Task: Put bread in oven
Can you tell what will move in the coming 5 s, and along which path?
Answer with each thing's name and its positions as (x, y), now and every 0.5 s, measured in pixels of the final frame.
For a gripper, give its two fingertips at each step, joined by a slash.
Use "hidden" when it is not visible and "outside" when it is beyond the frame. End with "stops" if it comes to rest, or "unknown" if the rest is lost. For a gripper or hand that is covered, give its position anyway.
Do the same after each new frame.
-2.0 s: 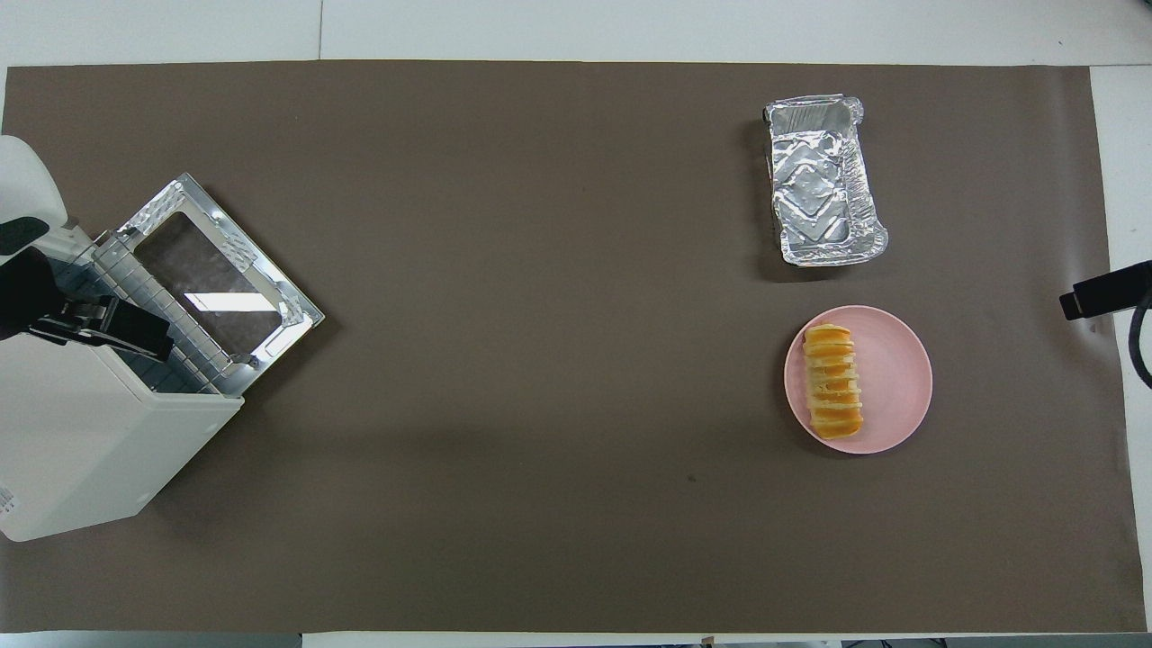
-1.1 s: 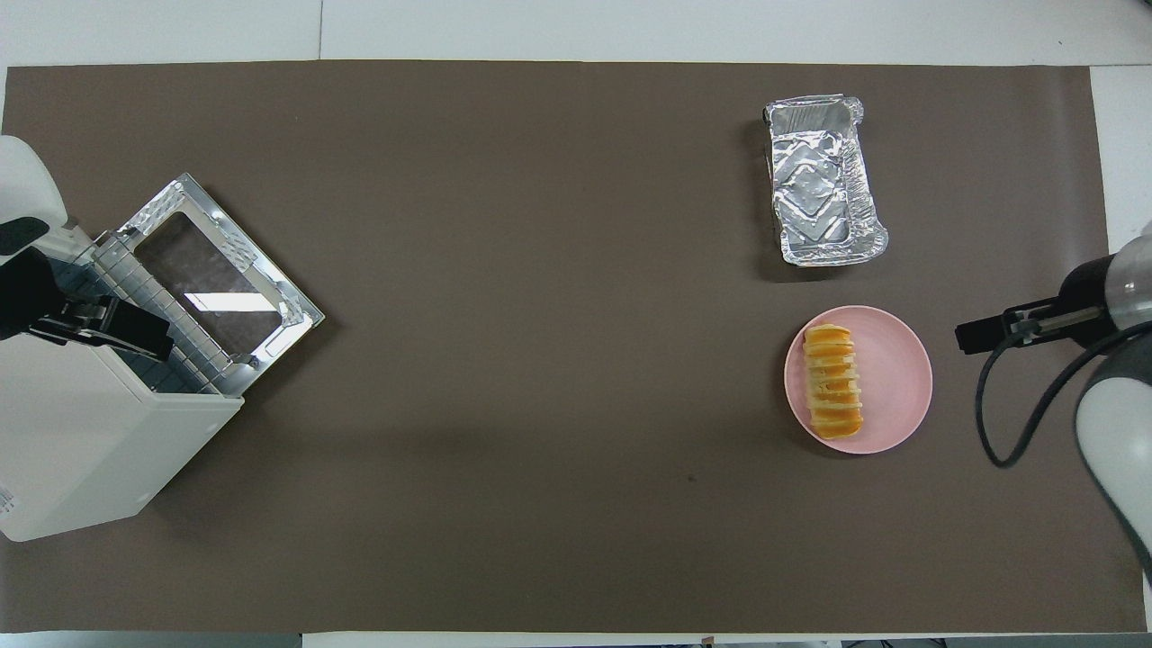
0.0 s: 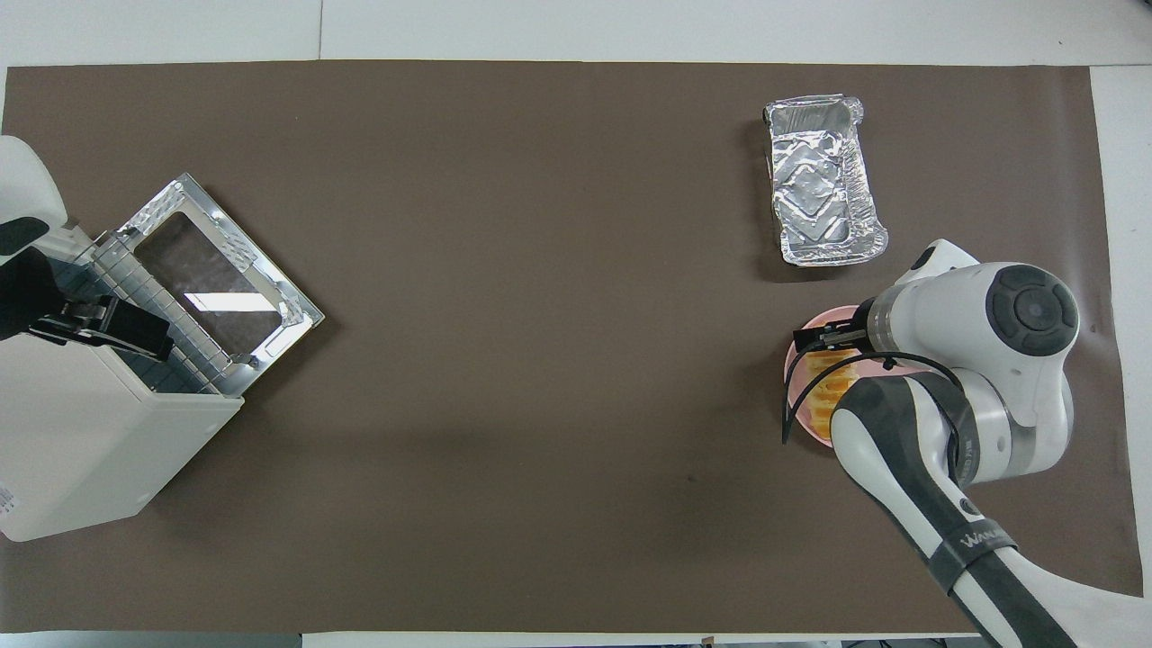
ridged golden bread: (833, 382) (833, 382) (833, 382) (833, 382) (833, 380) (847, 356) (878, 273) (870, 209) (842, 168) (830, 164) (818, 164)
robot's right gripper: (870, 328)/(806, 339) (863, 342)/(800, 354) (866, 344)/(804, 357) (856, 345)/(804, 356) (836, 348)/(818, 352) (849, 326)/(840, 328) (879, 233)/(869, 236) (865, 172)/(855, 174) (842, 138)/(833, 139) (825, 134)/(817, 136) (826, 134)/(814, 137)

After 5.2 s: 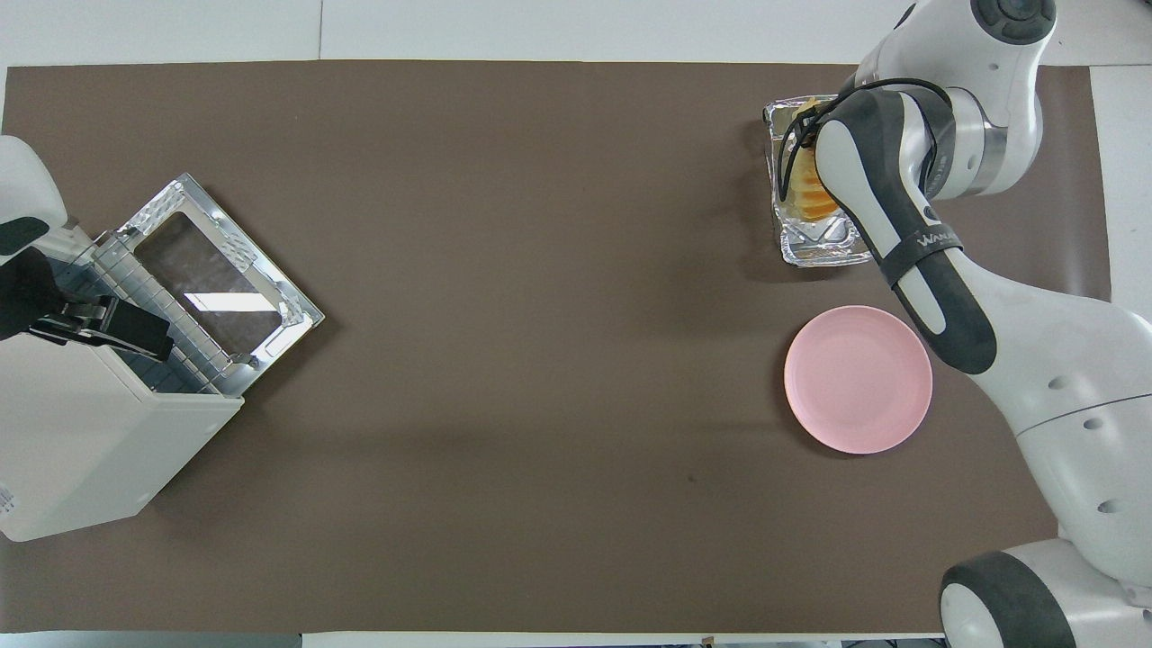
ridged golden bread: (814, 166) (807, 164) (805, 164) (805, 164) (798, 162) (786, 159) (618, 198) (526, 268) (515, 299) (517, 315) (517, 315)
aluminium foil tray: (824, 182) (824, 182) (824, 182) (824, 182) (817, 179) (806, 175) (623, 218) (528, 289) (520, 322) (524, 338) (524, 338)
robot's right gripper: (837, 131)/(804, 138) (862, 126)/(800, 139) (903, 129)/(842, 145) (880, 159)/(844, 168) (858, 164)/(857, 165) (850, 160)/(849, 160) (676, 205)/(675, 206) (570, 278)/(569, 278) (562, 317)/(561, 317) (583, 315)/(544, 319) (660, 278)/(590, 278)

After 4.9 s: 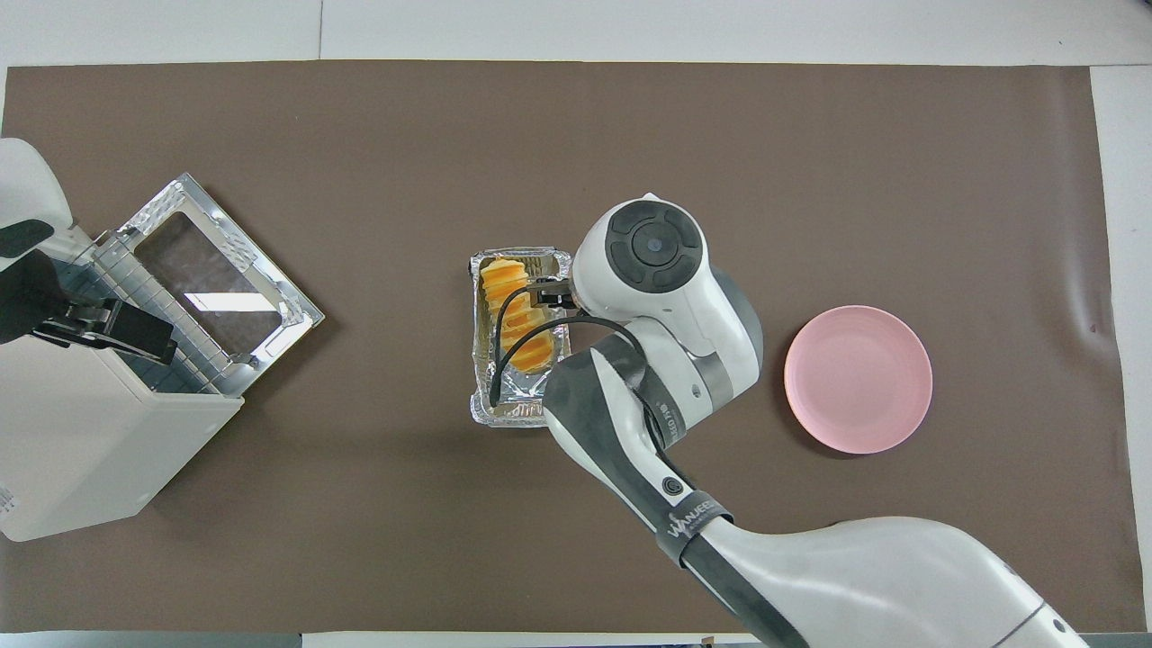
ridged golden bread: (517, 315) (517, 315) (517, 315) (517, 315) (519, 315) (522, 315) hidden (341, 240) (199, 251) (134, 270) (109, 285)
aluminium foil tray: (524, 338) (524, 338) (524, 338) (524, 338) (525, 338) (524, 334) (490, 315) (336, 263) (199, 265) (136, 280) (112, 291)
robot's left gripper: (164, 350)/(68, 336) (167, 363)/(70, 347) (470, 311)/(387, 299) (606, 317)/(543, 308) (608, 316)/(546, 315) (594, 327)/(567, 328) (543, 314)/(541, 314) (379, 230)/(378, 231) (245, 229)/(244, 230) (195, 243)/(193, 244) (165, 261)/(163, 262)
robot's right gripper: (624, 297)/(557, 301) (797, 217)/(721, 224) (934, 210)/(854, 231) (1044, 288)/(955, 313) (1145, 313)/(1043, 333) stops

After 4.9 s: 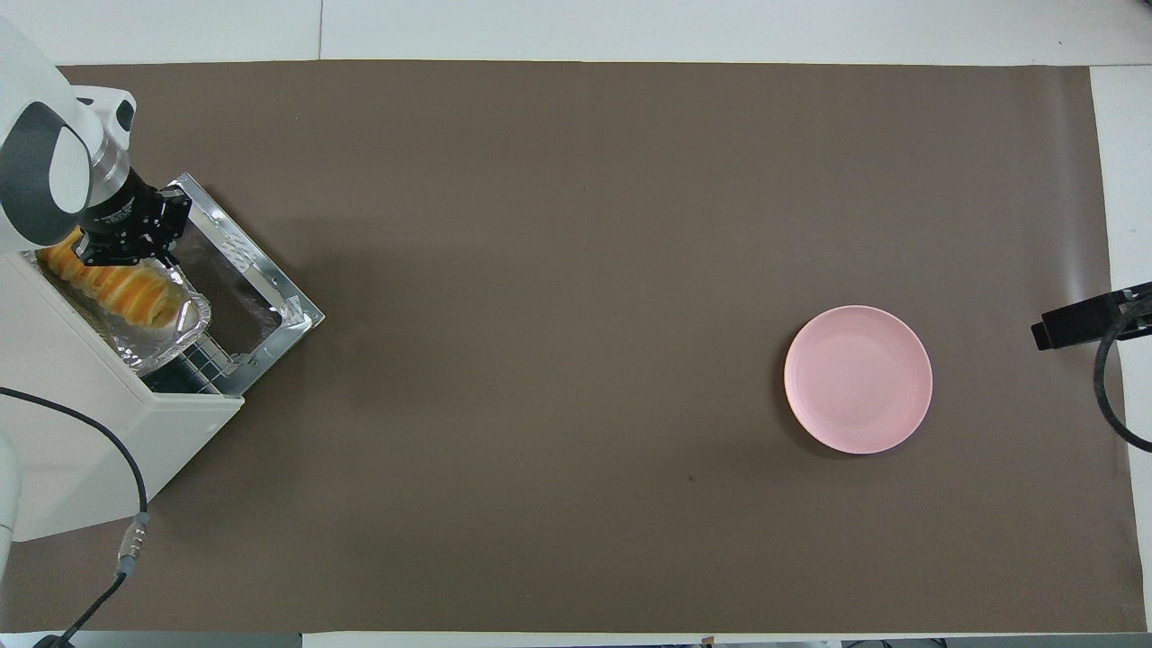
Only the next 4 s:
ridged golden bread: (110, 283) (103, 298) (101, 303) (93, 309) (100, 308) stops
aluminium foil tray: (113, 290) (104, 298) (102, 301) (95, 304) (101, 304) stops
robot's left gripper: (170, 258)/(169, 259) (154, 276)/(153, 276) (153, 281)/(152, 282) (143, 287)/(142, 288) (162, 271)/(123, 294) (161, 227)/(86, 266) (61, 271)/outside (73, 336)/outside (106, 345)/(8, 342)

